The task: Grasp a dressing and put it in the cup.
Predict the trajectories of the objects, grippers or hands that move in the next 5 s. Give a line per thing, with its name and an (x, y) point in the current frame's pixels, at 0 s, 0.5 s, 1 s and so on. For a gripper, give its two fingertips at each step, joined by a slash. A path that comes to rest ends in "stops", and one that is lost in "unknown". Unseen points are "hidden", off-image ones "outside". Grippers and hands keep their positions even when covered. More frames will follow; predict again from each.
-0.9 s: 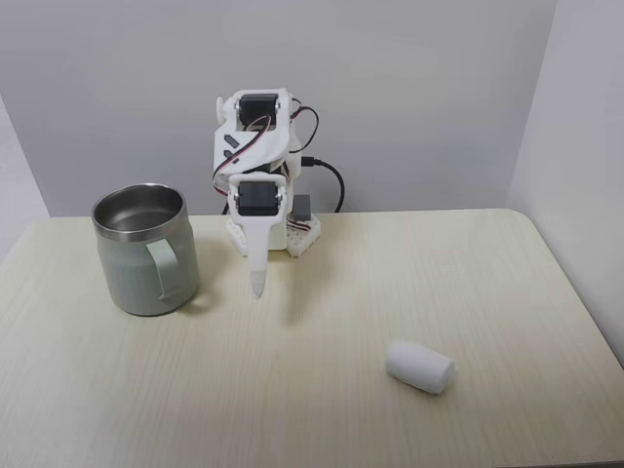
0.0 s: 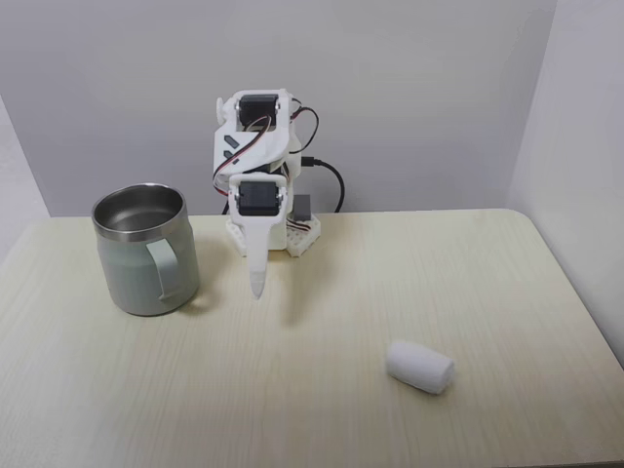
white gauze roll: (419, 367) (419, 367) (419, 367) (417, 368) (412, 373) (408, 377) (426, 337) (407, 211) (259, 107) (103, 85) (126, 149)
white robot gripper: (258, 291)/(257, 297) (283, 248)/(291, 243) (345, 277)/(382, 260) (389, 319)/(442, 297) (391, 352)/(432, 334) (393, 386)/(422, 371) (412, 352)/(444, 337) (398, 227)/(440, 221) (259, 121)/(268, 123) (105, 94)/(82, 92) (128, 154)/(109, 154)

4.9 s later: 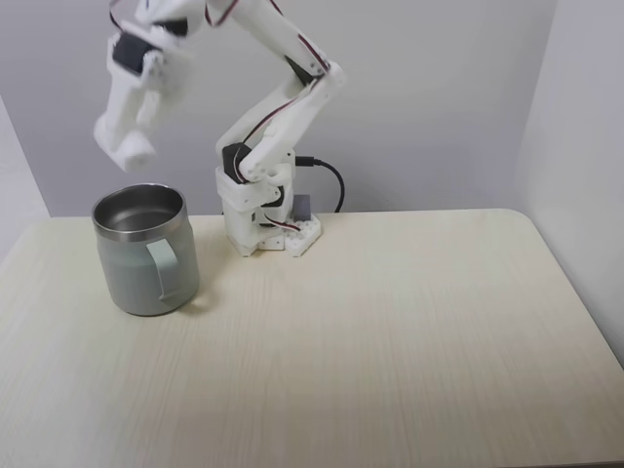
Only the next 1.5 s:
white gauze roll: (125, 142) (130, 175) hidden hidden
white robot gripper: (127, 148)/(108, 148) (132, 179)/(113, 178) (133, 179)/(82, 171) (135, 179)/(86, 171)

